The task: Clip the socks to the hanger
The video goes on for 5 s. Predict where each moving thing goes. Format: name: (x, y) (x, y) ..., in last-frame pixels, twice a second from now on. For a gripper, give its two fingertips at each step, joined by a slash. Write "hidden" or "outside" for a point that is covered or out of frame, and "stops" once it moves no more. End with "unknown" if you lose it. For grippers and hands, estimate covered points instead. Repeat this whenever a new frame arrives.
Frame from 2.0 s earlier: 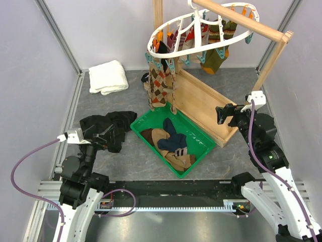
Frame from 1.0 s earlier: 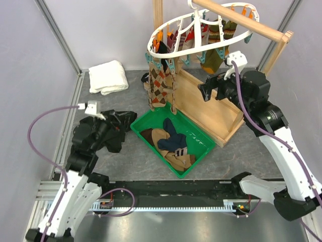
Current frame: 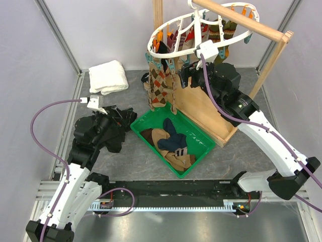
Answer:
navy sock: (172, 143) (172, 143) (172, 143) (172, 143) (172, 143) (172, 143) (172, 143) (172, 143) (172, 143) (172, 142) (174, 134)
robot's left gripper: (117, 106)/(131, 108) (116, 105)/(131, 108) (116, 106)/(131, 108) (116, 106)/(131, 108) (122, 108)/(136, 111) (147, 119)/(159, 127) (172, 127)/(182, 135) (183, 137)/(187, 142) (182, 140)/(185, 144) (183, 143)/(183, 143) (185, 125)/(185, 125)
robot's right gripper: (178, 70)/(195, 63) (176, 64)/(190, 58) (178, 58)/(189, 53) (181, 57)/(187, 55) (182, 59)/(187, 58) (186, 60)/(191, 59) stops

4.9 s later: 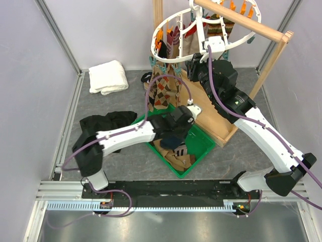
navy sock: (173, 139) (176, 123) (181, 101) (184, 94) (186, 90) (186, 89) (186, 89) (186, 89) (186, 88) (186, 86) (185, 85)
robot's left gripper: (185, 132)/(185, 132) (179, 118)/(179, 118) (182, 94)/(182, 94) (185, 85)/(185, 85) (185, 80)/(185, 80) (185, 81)/(185, 81) (185, 83)/(185, 83) (186, 80)/(186, 80) (186, 77)/(186, 77) stops
robot's right gripper: (187, 62)/(192, 61) (186, 62)/(191, 61) (185, 62)/(190, 61) (184, 63)/(188, 63) (183, 63)/(188, 63) (183, 63)/(188, 63) (183, 63)/(187, 63) (182, 63)/(187, 63) (182, 63)/(186, 63) (180, 63)/(186, 63) (174, 71)/(188, 68)

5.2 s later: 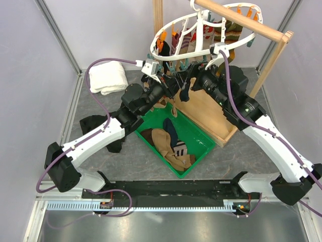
robot's left gripper: (185, 76)/(185, 76) (175, 74)/(181, 77) (160, 83)/(170, 88) (152, 88)/(163, 94) (150, 95)/(161, 101) (150, 95)/(161, 101) (150, 95)/(161, 101) (156, 101)/(167, 108) (167, 119)/(176, 125) (162, 121)/(169, 121) (166, 121)/(170, 120)
robot's right gripper: (175, 73)/(190, 70) (185, 84)/(201, 78) (192, 79)/(210, 71) (192, 68)/(210, 59) (193, 62)/(207, 55) (194, 61)/(203, 56) (197, 58)/(199, 57) (195, 59)/(197, 58) (194, 61)/(196, 60) stops

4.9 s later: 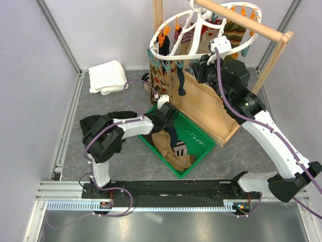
navy sock: (171, 133) (170, 130) (171, 123) (175, 112) (180, 101) (184, 91) stops
robot's left gripper: (165, 121)/(170, 120) (168, 122)/(168, 122) (166, 104)/(166, 104) (177, 100)/(177, 100) (187, 83)/(187, 83) (188, 79)/(188, 79) (188, 76)/(188, 76) (188, 75)/(188, 75) (188, 75)/(188, 75) (187, 75)/(187, 75) (186, 71)/(186, 71)

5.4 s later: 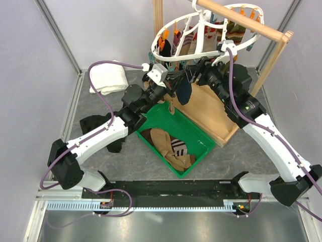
navy sock: (184, 89) (186, 89) (185, 90) (183, 91) (182, 92) (186, 94) (189, 93) stops
robot's left gripper: (186, 71)/(186, 71) (186, 71)/(186, 71) (183, 74)/(183, 74) (181, 76)/(181, 76) (181, 77)/(181, 77) (185, 80)/(185, 80) (191, 78)/(191, 78) stops
robot's right gripper: (185, 66)/(196, 65) (186, 68)/(200, 66) (192, 67)/(209, 63) (190, 64)/(204, 58) (194, 62)/(201, 59) (194, 61)/(199, 60) (193, 61)/(198, 60) (192, 61)/(196, 60) stops

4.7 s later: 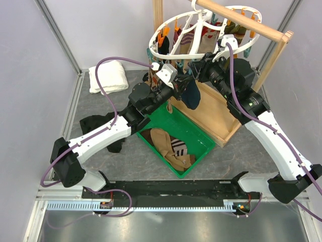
navy sock: (191, 92) (191, 92) (191, 92) (193, 89) (200, 85) (198, 83) (198, 83) (199, 83) (198, 83) (197, 81) (195, 83)
robot's left gripper: (193, 76)/(193, 76) (193, 75)/(193, 75) (193, 75)/(193, 75) (193, 73)/(193, 73) (191, 70)/(196, 76) (180, 71)/(194, 82) (147, 78)/(162, 86) (140, 91)/(155, 98) (139, 94)/(154, 100) stops
robot's right gripper: (190, 62)/(195, 62) (190, 62)/(194, 62) (190, 62)/(195, 62) (186, 64)/(198, 62) (186, 64)/(202, 62) (202, 70)/(221, 65) (207, 67)/(227, 61) (212, 59)/(232, 55) (210, 56)/(229, 53) (213, 54)/(226, 52) (214, 59)/(221, 59)

